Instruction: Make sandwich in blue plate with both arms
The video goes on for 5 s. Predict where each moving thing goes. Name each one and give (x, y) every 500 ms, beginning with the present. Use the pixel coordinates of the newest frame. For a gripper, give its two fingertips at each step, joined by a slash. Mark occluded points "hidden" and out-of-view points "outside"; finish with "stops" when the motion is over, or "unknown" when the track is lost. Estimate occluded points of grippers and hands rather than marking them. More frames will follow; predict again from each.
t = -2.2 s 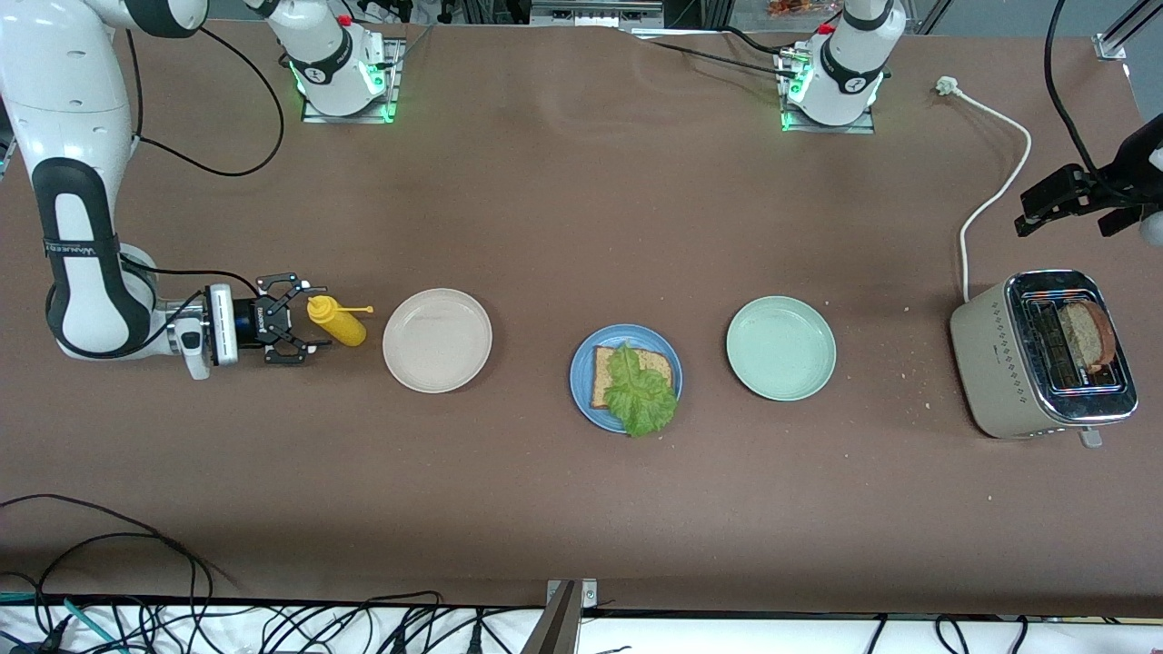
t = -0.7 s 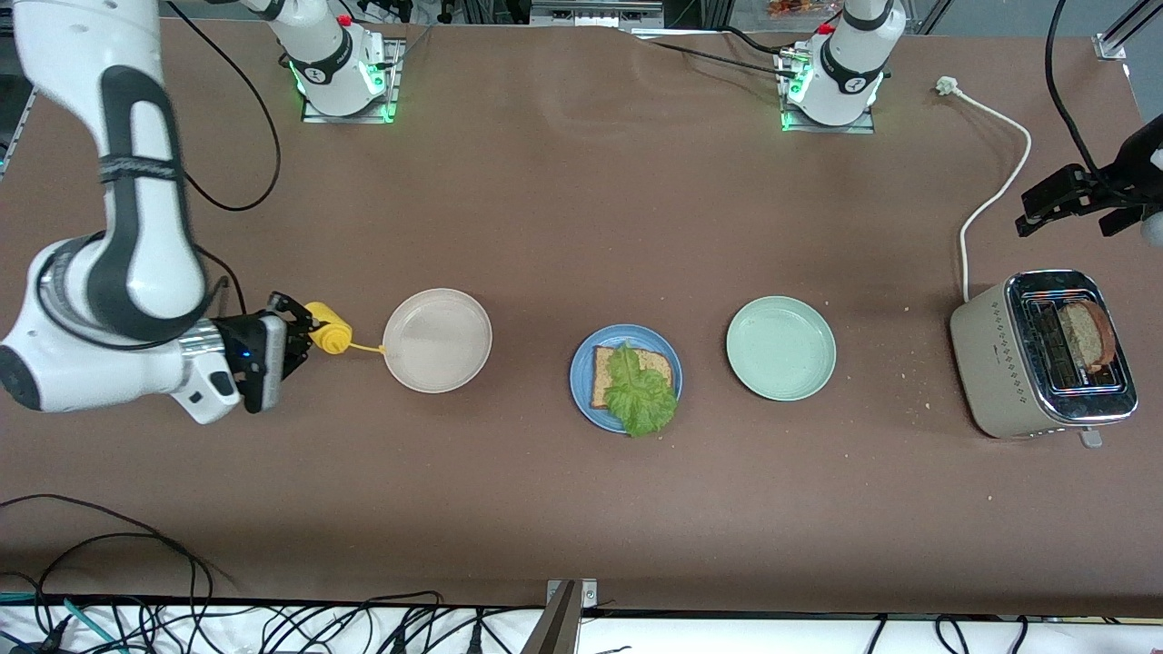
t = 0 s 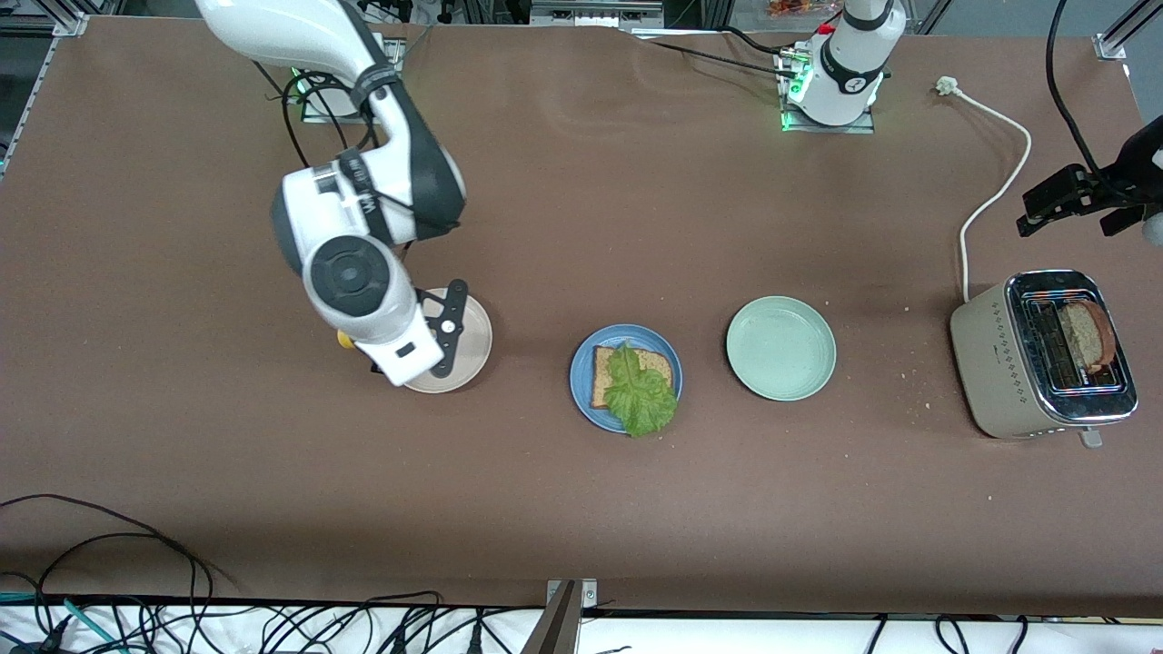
yellow mustard bottle: (360, 338) (424, 336) (480, 333) (506, 317) (483, 328) (406, 345) (369, 360) (343, 357) (325, 350) (323, 342) (340, 338)
robot's left gripper: (1023, 228)/(1100, 228) (1023, 228)/(1100, 228) (1023, 228)/(1101, 228) (1023, 228)/(1101, 228) (1035, 229)/(1112, 227) (1038, 238)/(1113, 234) (1068, 279)/(1136, 267) (1080, 316)/(1144, 307) (1088, 332)/(1148, 324) (1080, 342)/(1134, 333) (1091, 340)/(1113, 337)
robot's right gripper: (398, 340)/(399, 333) (446, 337)/(446, 330) (500, 333)/(499, 327) (527, 316)/(526, 311) (501, 330)/(500, 324) (436, 347)/(438, 340) (367, 368)/(368, 361) (339, 360)/(339, 353) (323, 349)/(322, 342) (321, 341)/(319, 335) (336, 337)/(334, 331)

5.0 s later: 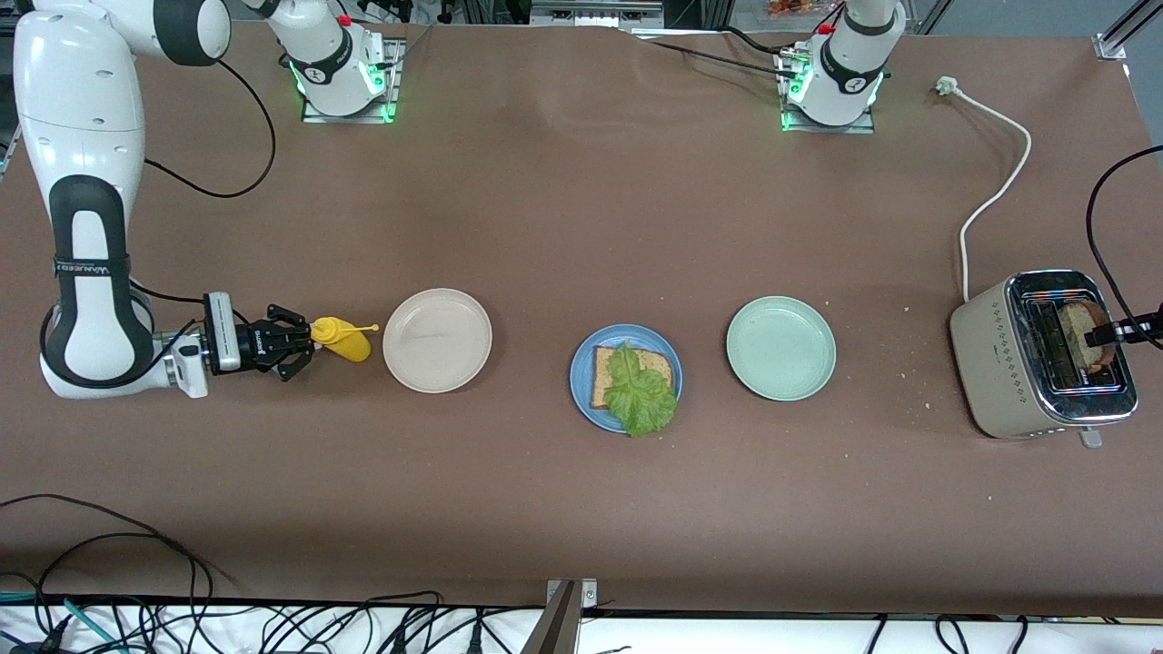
toasted bread slice: (1085, 336) (1089, 334) (1093, 331) (1113, 301) (1109, 287) (1021, 305) (881, 321) (733, 326) (663, 338) (634, 358) (625, 370)
robot's left gripper: (1090, 340)/(1116, 336) (1099, 339)/(1104, 338) (1109, 335)/(1114, 335) (1154, 287)/(1159, 287) outside (1058, 298)/(1062, 299) (914, 325)/(917, 326) (743, 325)/(747, 326) (651, 344)/(654, 344) (633, 364)/(636, 365) (643, 376)/(657, 376)
robot's right gripper: (336, 337)/(335, 331) (336, 347)/(331, 323) (307, 366)/(302, 318) (251, 369)/(250, 317) (197, 348)/(201, 289) (174, 328)/(181, 271) (144, 288)/(179, 238) (129, 234)/(191, 214) (81, 172)/(153, 163) (64, 176)/(139, 171) (50, 179)/(126, 176)

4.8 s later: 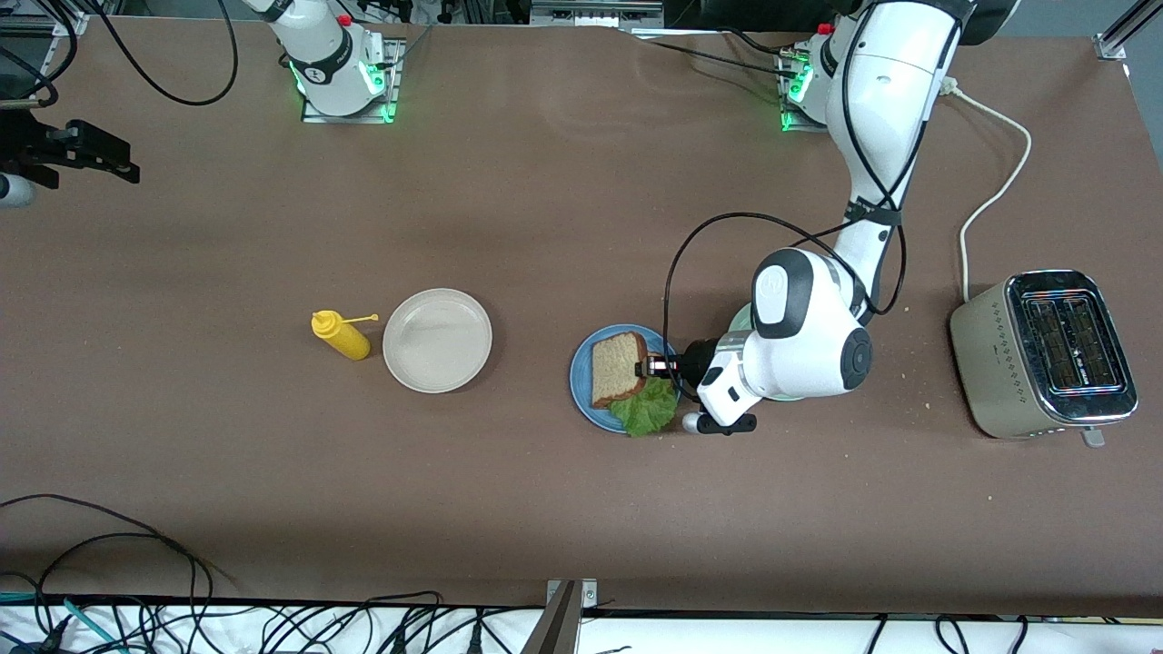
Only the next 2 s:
robot's left gripper: (636, 369)/(640, 369) (663, 385)/(691, 386) (716, 398)/(759, 406) (845, 389)/(899, 399) (951, 286)/(1023, 301)
robot's right gripper: (59, 181)/(133, 176) (32, 175)/(111, 173) stops

